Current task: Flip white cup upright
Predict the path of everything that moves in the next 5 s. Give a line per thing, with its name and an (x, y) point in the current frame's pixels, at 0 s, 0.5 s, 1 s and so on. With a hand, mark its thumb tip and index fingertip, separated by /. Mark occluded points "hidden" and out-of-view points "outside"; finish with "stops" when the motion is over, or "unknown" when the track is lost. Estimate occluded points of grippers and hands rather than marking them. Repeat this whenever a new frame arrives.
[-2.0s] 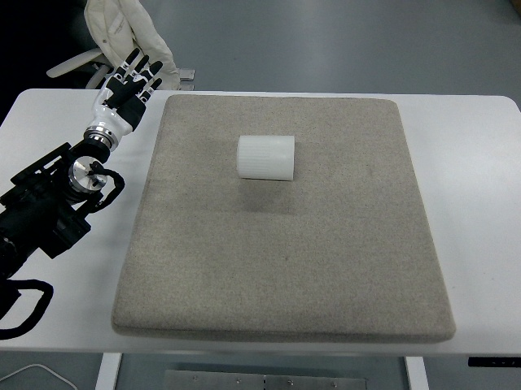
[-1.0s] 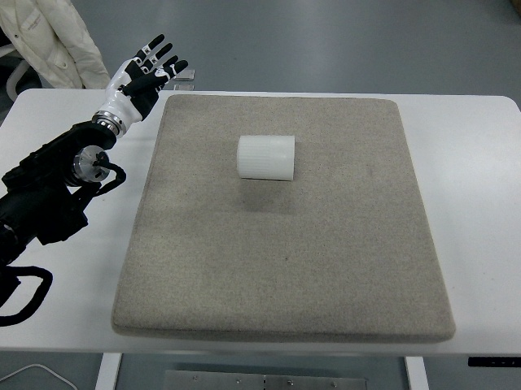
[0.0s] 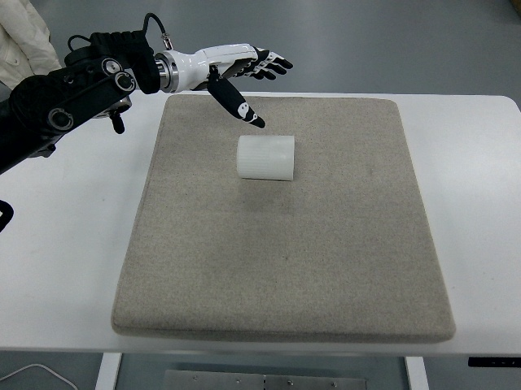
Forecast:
white mug: (266, 158) (266, 158) (266, 158) (265, 159) (265, 160) (264, 160) (266, 150) (271, 124) (253, 125) (235, 126) (231, 135)
black and white robot hand: (264, 126)/(292, 66) (267, 148)/(298, 94) (271, 170)/(304, 122) (276, 183)/(308, 138) (273, 186)/(305, 142) (272, 186)/(303, 145) (276, 174)/(304, 135) (284, 148)/(305, 103) (265, 144)/(278, 97) (247, 140)/(251, 90) (242, 143)/(243, 95)

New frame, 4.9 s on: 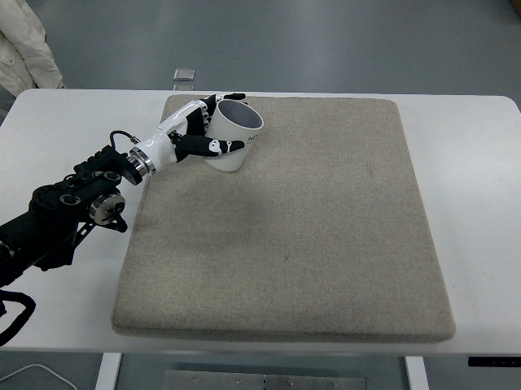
white mug: (233, 135) (227, 134) (223, 141) (222, 158) (220, 153) (222, 149) (225, 146) (218, 149) stops
black and white robot hand: (243, 145)/(245, 96) (235, 139)/(237, 93) (231, 145)/(233, 100) (231, 164)/(236, 120) (229, 159)/(232, 115) (230, 157)/(231, 109) (229, 152)/(229, 99) (217, 136)/(218, 78) (208, 103)/(205, 43) (170, 57)/(145, 12) (177, 61)/(149, 40)

